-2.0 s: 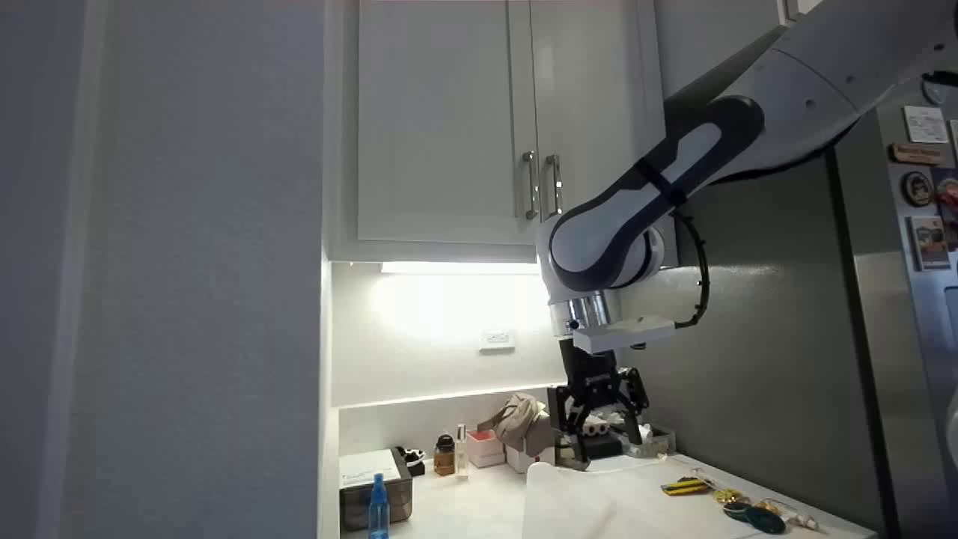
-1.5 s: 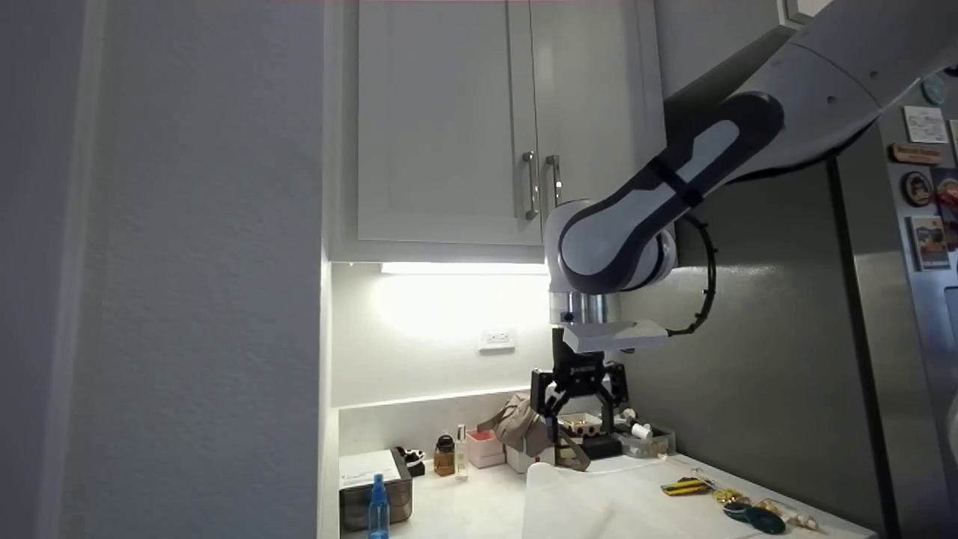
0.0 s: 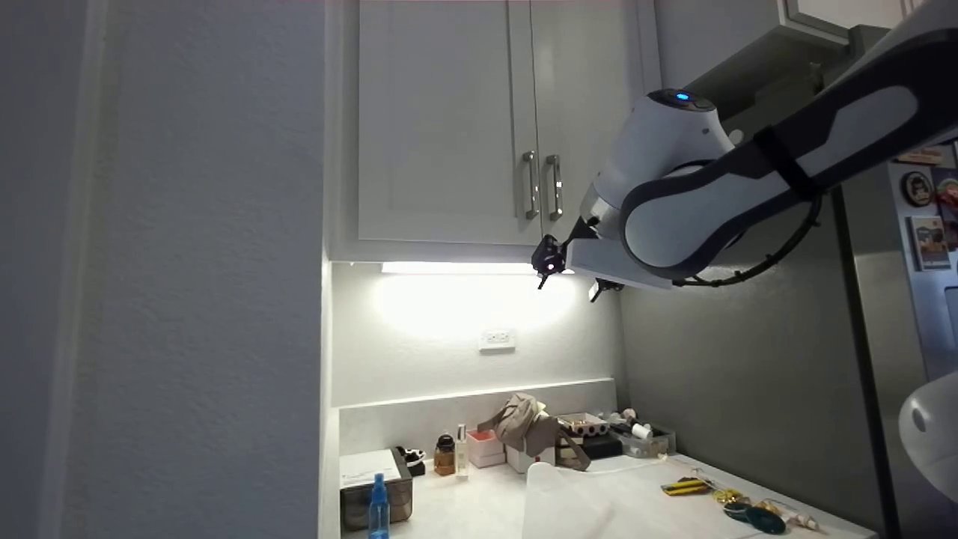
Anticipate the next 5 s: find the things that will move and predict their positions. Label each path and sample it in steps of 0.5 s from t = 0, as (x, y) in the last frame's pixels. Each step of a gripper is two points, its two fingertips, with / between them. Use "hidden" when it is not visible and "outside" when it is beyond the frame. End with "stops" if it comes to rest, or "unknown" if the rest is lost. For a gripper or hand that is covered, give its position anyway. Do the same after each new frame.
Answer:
gripper: (588, 297)/(541, 286) (569, 284)/(524, 272) (588, 232)/(549, 219) (616, 189)/(578, 175) (671, 158)/(631, 146) (709, 155)/(666, 148) (734, 144)/(689, 142) (749, 132)/(704, 131) (772, 122)/(727, 121) stops

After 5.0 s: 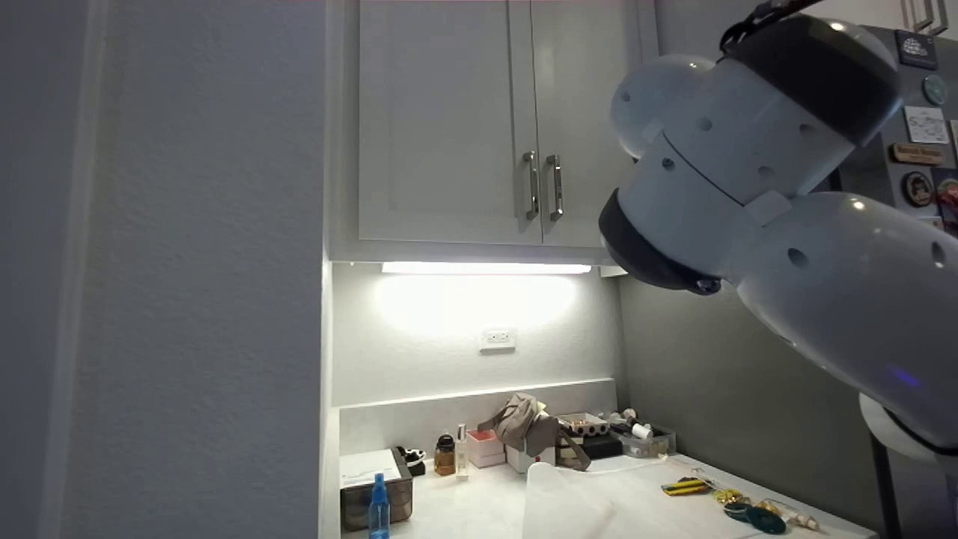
gripper: (770, 123)/(725, 122) (759, 112)/(721, 110) (756, 121)/(719, 123) (744, 143)/(707, 147) (752, 143)/(713, 147) (765, 135)/(725, 139) (753, 132)/(732, 135) (753, 132)/(732, 135) (751, 131)/(734, 134) (755, 121)/(738, 126) (758, 110)/(741, 118)

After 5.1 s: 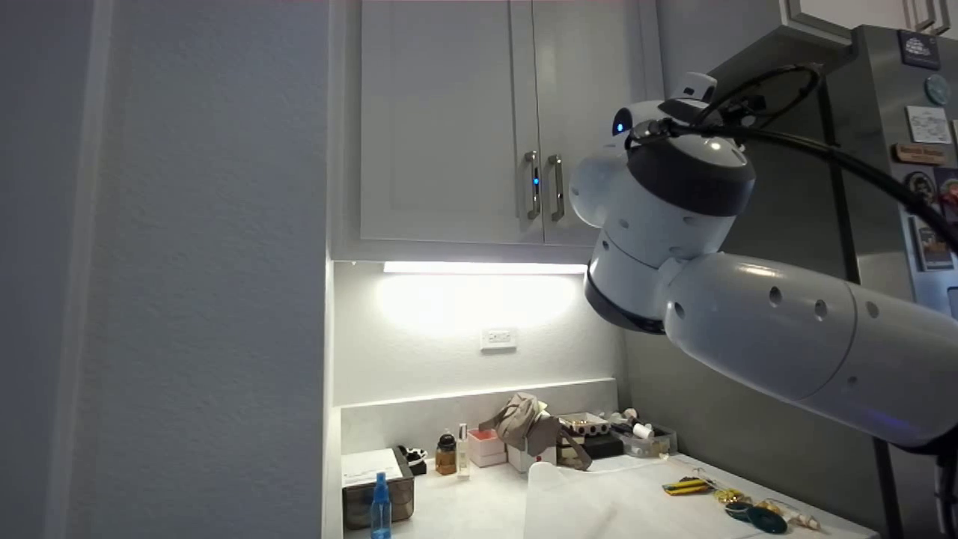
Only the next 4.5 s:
gripper: (758, 109)/(741, 118) (757, 108)/(741, 118) (758, 109)/(742, 119) (760, 110)/(743, 119) (776, 113)/(740, 130) (774, 113)/(733, 132) (772, 112)/(729, 130) (755, 119)/(711, 136) (723, 140)/(680, 157) (718, 160)/(674, 177)

